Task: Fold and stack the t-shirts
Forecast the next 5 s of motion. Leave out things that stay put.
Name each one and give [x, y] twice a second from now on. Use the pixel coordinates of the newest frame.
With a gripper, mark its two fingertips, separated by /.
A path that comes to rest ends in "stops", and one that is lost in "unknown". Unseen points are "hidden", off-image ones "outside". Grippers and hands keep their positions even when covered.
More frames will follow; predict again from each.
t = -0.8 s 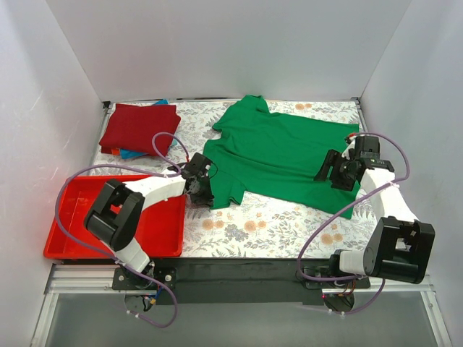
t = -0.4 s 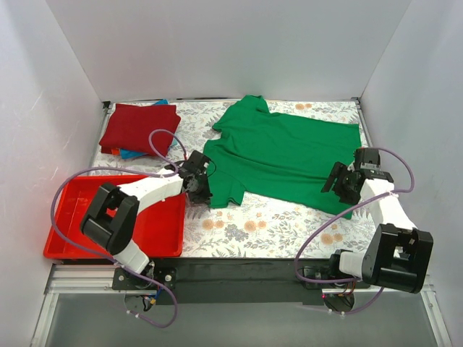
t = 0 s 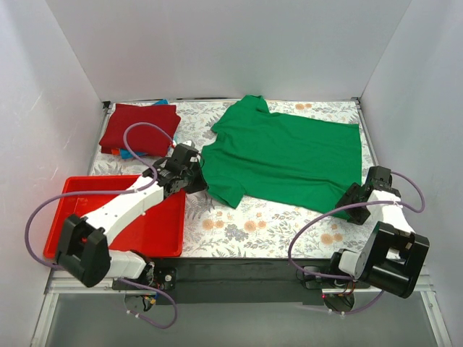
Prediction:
green t-shirt: [282, 157] [281, 157] [281, 158] [280, 157] [278, 158] [278, 158] [279, 153] [279, 149] stops
robot's left gripper: [206, 187]/[208, 186] [203, 193]/[205, 192] [203, 192]/[204, 191] [202, 187]/[204, 186] [198, 188]/[200, 187] [204, 186]/[206, 186] [218, 147]/[220, 147] [227, 130]/[229, 130] [223, 131]/[225, 131] [216, 133]/[229, 131] [217, 160]/[229, 155]
robot's right gripper: [336, 210]/[348, 219] [341, 214]/[348, 220] [347, 218]/[347, 218] [347, 210]/[347, 210] [345, 210]/[345, 210] [346, 209]/[346, 209] [349, 193]/[349, 193] [352, 178]/[352, 178] [350, 175]/[350, 175] [351, 160]/[359, 165] [323, 176]/[330, 180]

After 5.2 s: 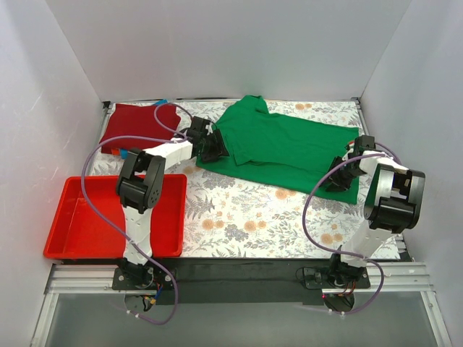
green t-shirt: [279, 149] [273, 159] [273, 173] stops
robot's left gripper: [217, 160]/[228, 156] [206, 179]/[218, 174] [203, 186]/[214, 182] [215, 191]/[228, 187] [209, 194]/[223, 191] [217, 191]/[230, 188] [221, 193]/[232, 191] [231, 188]/[233, 188] [241, 180]/[243, 180] [247, 173]/[256, 171] [246, 170]/[255, 169]
robot's right gripper: [320, 185]/[326, 189] [318, 199]/[324, 203] [315, 215]/[320, 220] [319, 206]/[325, 211] [319, 207]/[326, 211] [320, 207]/[326, 211] [320, 207]/[326, 211] [320, 207]/[326, 211] [320, 208]/[326, 212] [320, 208]/[327, 212] [314, 204]/[321, 208]

